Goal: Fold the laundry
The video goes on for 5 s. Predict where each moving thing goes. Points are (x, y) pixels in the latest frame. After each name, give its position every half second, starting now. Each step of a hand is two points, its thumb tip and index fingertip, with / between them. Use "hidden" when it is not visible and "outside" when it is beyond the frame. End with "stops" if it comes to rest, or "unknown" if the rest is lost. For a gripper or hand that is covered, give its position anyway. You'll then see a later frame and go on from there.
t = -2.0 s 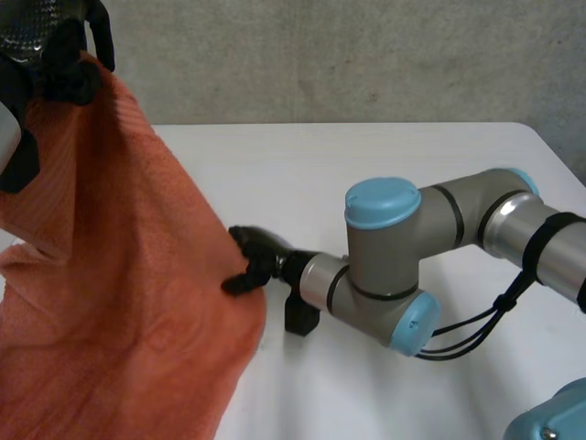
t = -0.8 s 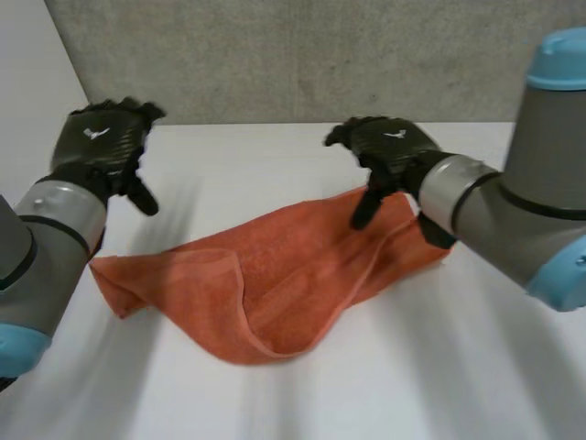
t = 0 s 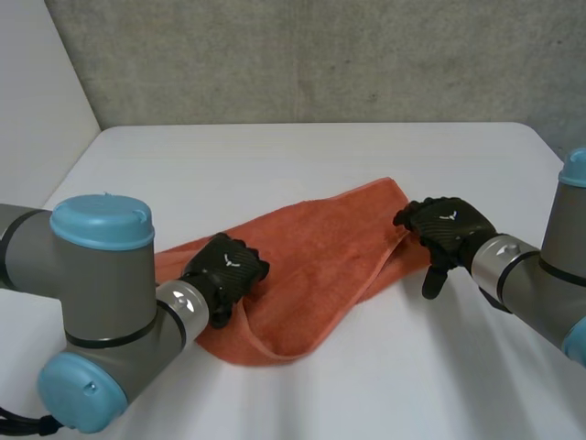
orange towel: (279, 272) (281, 270) (284, 266) (282, 236) (293, 257) (286, 209) (279, 162) (275, 150) (277, 189) (279, 229) (279, 229)
left robot hand: (220, 323)/(264, 275) (217, 296)/(253, 257) (186, 291)/(220, 251) (126, 203)/(145, 174) (129, 262)/(145, 238) (113, 226)/(126, 203) (97, 190)/(107, 168) (95, 191)/(106, 162) (114, 248)/(132, 201) (133, 305)/(158, 239) (120, 297)/(140, 251)
right robot hand: (428, 294)/(396, 222) (438, 277)/(405, 206) (421, 241)/(403, 220) (467, 176)/(453, 161) (428, 269)/(410, 247) (438, 225)/(423, 203) (449, 181)/(435, 159) (451, 170)/(439, 149) (440, 209)/(430, 190) (429, 247)/(421, 230) (426, 251)/(418, 233)

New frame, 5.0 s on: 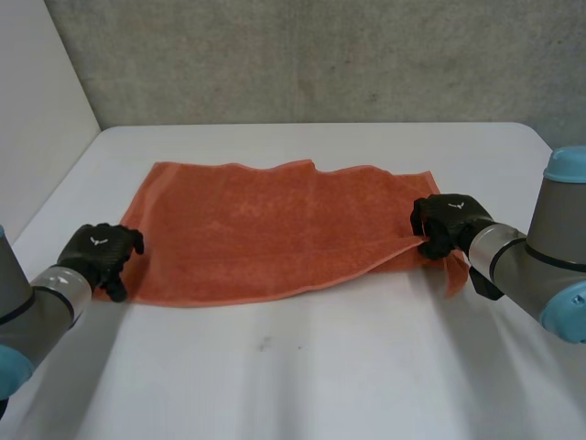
orange towel: (279, 229) (279, 229) (279, 228) (279, 225) (278, 233) (282, 262) (289, 276) (291, 261) (296, 249) (298, 244) (298, 243)
left robot hand: (120, 297)/(140, 251) (120, 307)/(143, 263) (121, 289)/(138, 260) (116, 269)/(131, 247) (87, 268)/(101, 244) (70, 299)/(87, 276) (76, 317)/(95, 296) (108, 257)/(125, 231) (133, 227)/(153, 174) (128, 214)/(149, 144) (121, 227)/(141, 155)
right robot hand: (426, 251)/(418, 233) (425, 251)/(417, 233) (423, 252)/(415, 235) (422, 253)/(415, 236) (445, 282)/(435, 264) (485, 335)/(472, 314) (513, 344)/(495, 322) (491, 265)/(468, 232) (480, 238)/(461, 185) (487, 222)/(469, 154) (491, 237)/(476, 182)

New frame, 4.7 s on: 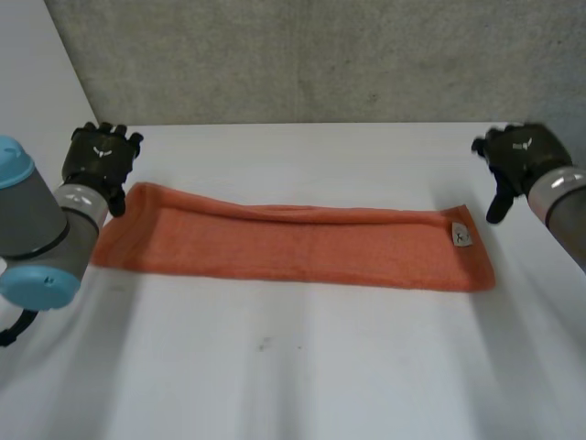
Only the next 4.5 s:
orange towel: (298, 244) (298, 242) (298, 241) (349, 246) (350, 251) (305, 256) (305, 256) (302, 254) (278, 258) (256, 264)
left robot hand: (118, 213)/(139, 138) (123, 236)/(142, 166) (127, 259)/(146, 193) (126, 262)/(143, 195) (122, 258)/(139, 190) (141, 258)/(161, 185) (204, 270)/(234, 196) (199, 279)/(228, 202) (179, 262)/(201, 179) (174, 247)/(191, 161)
right robot hand: (494, 219)/(475, 147) (490, 249)/(476, 205) (486, 280)/(477, 263) (536, 248)/(526, 230) (397, 197)/(376, 170) (267, 278)/(222, 218) (376, 275)/(351, 220) (407, 262)/(387, 223) (336, 253)/(301, 199) (266, 268)/(216, 196)

